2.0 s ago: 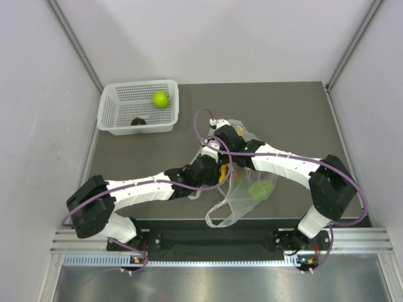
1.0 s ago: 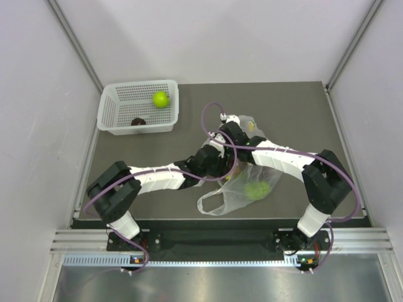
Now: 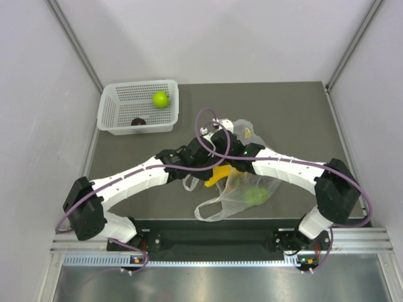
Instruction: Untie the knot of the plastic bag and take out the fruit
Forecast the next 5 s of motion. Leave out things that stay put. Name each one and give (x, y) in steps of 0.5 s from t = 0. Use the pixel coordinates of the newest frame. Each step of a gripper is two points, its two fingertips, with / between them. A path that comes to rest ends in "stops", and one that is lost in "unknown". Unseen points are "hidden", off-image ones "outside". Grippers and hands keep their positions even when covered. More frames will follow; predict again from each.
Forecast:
yellow banana bunch: (220, 174) (206, 173) (200, 164) (184, 137) (157, 100) (156, 109) (152, 117) (143, 119) stops
orange berry cluster with leaves: (237, 181) (235, 183) (236, 185) (235, 187) (235, 187) (235, 187) (235, 187) (236, 187) (237, 187) (240, 188) (239, 191)
dark purple round fruit: (139, 123) (139, 123) (139, 123) (139, 123) (139, 123) (139, 123) hidden (119, 122) stops
robot's left gripper: (206, 172)/(210, 174) (187, 172)/(191, 174) (184, 170)/(188, 172) (168, 140)/(173, 141) (143, 110)/(148, 109) (144, 116)/(148, 116) (136, 117)/(155, 114) (169, 135)/(190, 135) (210, 176)/(225, 184) (223, 193)/(237, 202) (224, 200)/(239, 209)
robot's right gripper: (207, 159)/(223, 156) (214, 160)/(231, 157) (226, 158)/(228, 157) (237, 165)/(241, 164) (232, 168)/(239, 166) (231, 168)/(244, 164) (233, 171)/(251, 165) (248, 170)/(270, 165) (257, 176)/(279, 170) (253, 187)/(274, 182) (249, 193)/(268, 191)

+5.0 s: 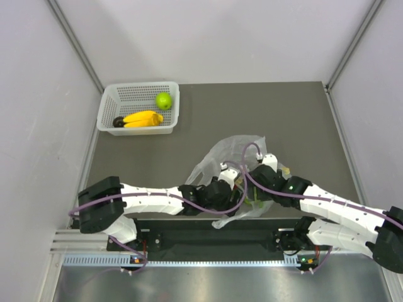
orange berry cluster with leaves: (239, 191) (237, 190) (238, 189) (239, 188) (239, 188) (237, 187) (224, 186) (191, 147) (170, 118) (168, 113) (167, 113)
robot's left gripper: (224, 199)/(238, 208) (221, 199)/(238, 208) (222, 186)/(236, 195) (226, 185)/(238, 194) (230, 184)/(240, 191) (233, 185)/(237, 188) (217, 190)/(222, 193) (195, 170)/(201, 171) (154, 105)/(159, 104) (145, 108)/(163, 104) (180, 127)/(198, 131)
robot's right gripper: (249, 193)/(268, 191) (251, 187)/(272, 187) (250, 187)/(271, 186) (251, 188)/(271, 187) (252, 189)/(272, 187) (250, 188)/(270, 187) (249, 187)/(269, 185) (248, 185)/(267, 184) (244, 184)/(264, 181) (241, 182)/(261, 179) (242, 181)/(261, 178)

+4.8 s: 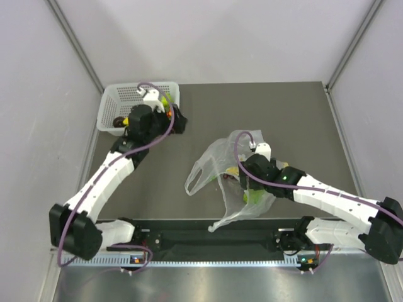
translucent plastic bag: (237, 174) (241, 174) (242, 174) (244, 170) (239, 167) (240, 165) (241, 166) (241, 168) stops
dark red grape bunch: (234, 175) (234, 175) (234, 175) hidden hidden hidden (237, 168) (234, 178) (211, 154) (160, 106) (145, 103)
robot's left gripper: (166, 119)/(186, 120) (211, 174)/(222, 184) (221, 186)/(230, 197) (226, 174)/(237, 187) (225, 163)/(236, 177) (234, 165)/(238, 171) (232, 169)/(233, 169) (225, 177)/(226, 177) (203, 153)/(204, 153) (150, 95)/(150, 95) (134, 103)/(135, 103)
robot's right gripper: (242, 181)/(262, 179) (247, 176)/(267, 175) (247, 176)/(268, 175) (253, 175)/(273, 175) (247, 177)/(267, 175) (246, 177)/(265, 176) (246, 176)/(266, 176) (248, 174)/(268, 174) (250, 172)/(269, 172) (247, 172)/(266, 172) (244, 173)/(264, 172)

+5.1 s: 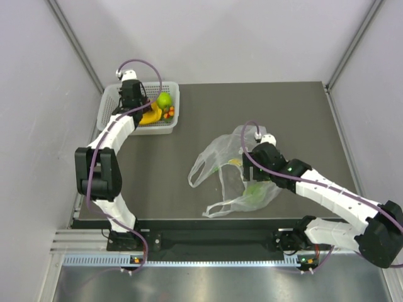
translucent plastic bag: (239, 169) (240, 169) (241, 170) (248, 172) (257, 176) (259, 175) (264, 176) (265, 174) (263, 170) (258, 165) (250, 161)
dark red grape bunch: (144, 104) (147, 106) (149, 113) stops
green oblong fruit: (254, 194) (254, 195) (255, 195) (259, 197) (265, 200) (269, 199) (269, 199) (257, 191) (234, 175) (193, 138) (157, 98)
robot's left gripper: (133, 103)/(138, 102) (140, 119)/(161, 113) (167, 139)/(188, 140) (201, 168)/(217, 177) (240, 189)/(254, 204) (254, 189)/(268, 203) (262, 194)/(274, 210) (265, 197)/(271, 207) (237, 180)/(246, 190) (167, 133)/(180, 133) (138, 103)/(149, 99)
robot's right gripper: (244, 173)/(264, 171) (245, 175)/(265, 171) (232, 187)/(248, 181) (261, 188)/(261, 188) (274, 196)/(274, 196) (272, 194)/(272, 194) (274, 196)/(274, 196) (272, 195)/(272, 195) (265, 187)/(265, 187) (259, 172)/(259, 172) (255, 171)/(255, 171)

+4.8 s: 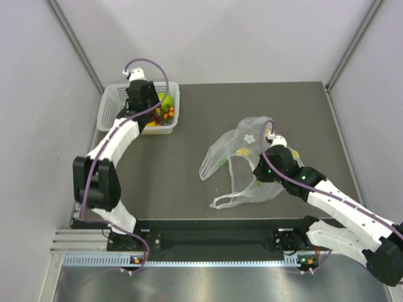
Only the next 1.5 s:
green oblong fruit: (157, 98) hidden hidden (122, 109)
robot's left gripper: (143, 102)/(155, 99) (133, 109)/(151, 102) (137, 119)/(156, 113) (146, 132)/(164, 136)

